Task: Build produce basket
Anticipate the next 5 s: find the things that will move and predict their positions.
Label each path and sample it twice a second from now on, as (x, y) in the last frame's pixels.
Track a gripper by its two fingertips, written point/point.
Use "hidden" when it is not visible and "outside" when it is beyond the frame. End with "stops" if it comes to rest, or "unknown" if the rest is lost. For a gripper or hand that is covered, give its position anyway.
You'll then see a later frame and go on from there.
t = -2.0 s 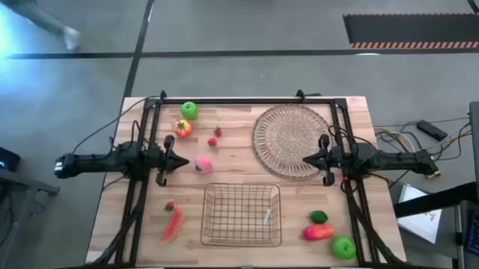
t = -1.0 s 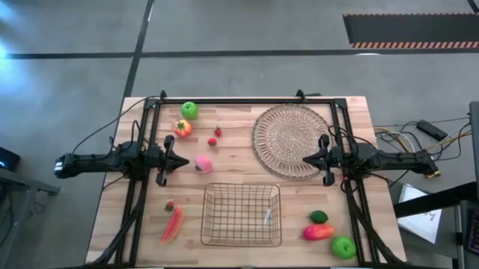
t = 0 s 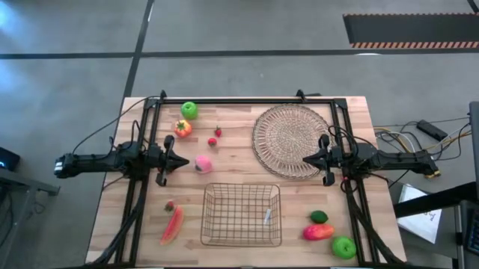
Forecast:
wire basket: (241, 214) (241, 214) (241, 214) (241, 214) (241, 214) (241, 214) (241, 214) (241, 214) (256, 188) (271, 162) (291, 132)
robot's right gripper: (300, 162)/(300, 162) (300, 162)/(300, 162) (301, 159)/(301, 159) (294, 165)/(294, 165) (275, 172)/(276, 169) (257, 184)/(257, 176) (250, 191)/(251, 182) (249, 189)/(249, 186) (254, 183)/(254, 183) (276, 151)/(276, 151) (313, 121)/(313, 121)

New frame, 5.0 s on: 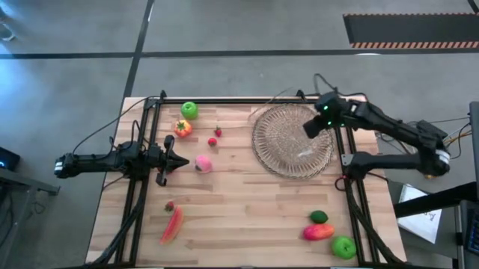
robot's right gripper: (313, 121)/(313, 121) (319, 125)/(319, 125) (319, 127)/(319, 127) (317, 127)/(322, 125) (319, 118)/(326, 115) (325, 122)/(326, 119) (313, 133)/(313, 130) (296, 145)/(296, 141) (271, 174)/(271, 169) (257, 202)/(256, 198) (246, 217)/(245, 206)

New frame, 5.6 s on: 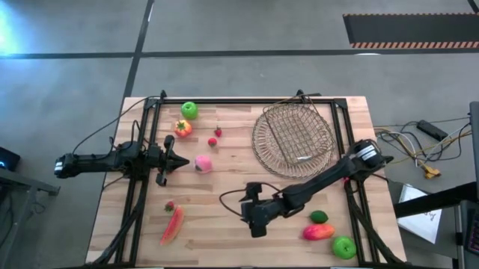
green apple: (344, 247) (344, 247) (344, 247) hidden (344, 247) (344, 247) (341, 247) (341, 246) (338, 239) (322, 206) (306, 173)
robot's right gripper: (241, 218)/(240, 201) (253, 220)/(254, 205) (277, 218)/(280, 205) (313, 238)/(319, 224) (342, 254)/(352, 244) (349, 255)/(357, 248) (348, 251)/(352, 247) (347, 248)/(349, 246) (347, 242)/(347, 242) (338, 227)/(338, 227) (302, 191)/(302, 191)

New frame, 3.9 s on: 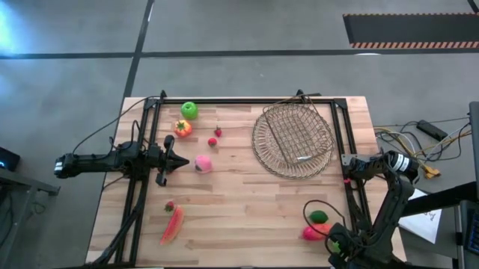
green apple: (341, 246) (325, 213) (309, 180) (293, 146) (303, 145) (313, 144) stops
robot's right gripper: (348, 244)/(348, 244) (344, 228)/(344, 228) (307, 201)/(307, 201) (299, 144)/(299, 144) (312, 126)/(312, 126) (314, 140)/(314, 140) (312, 144)/(312, 144) (311, 144)/(314, 139) (301, 133)/(305, 128) (262, 177)/(263, 170) (249, 215)/(249, 207)

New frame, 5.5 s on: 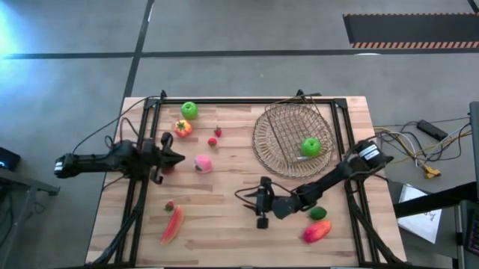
robot's left gripper: (186, 158)/(186, 158) (184, 129)/(184, 129) (188, 113)/(189, 113) (181, 106)/(187, 111) (183, 108)/(189, 112) (186, 107)/(192, 110) (187, 107)/(193, 111) (188, 108)/(192, 111) (188, 110)/(191, 112) (188, 112)/(188, 112) (188, 108)/(188, 108)
robot's right gripper: (242, 203)/(243, 196) (238, 187)/(239, 181) (238, 192)/(240, 185) (240, 201)/(241, 194) (240, 202)/(241, 195) (240, 202)/(241, 195) (240, 203)/(242, 196) (240, 204)/(242, 197) (242, 207)/(243, 200) (253, 210)/(255, 203) (256, 210)/(258, 203)

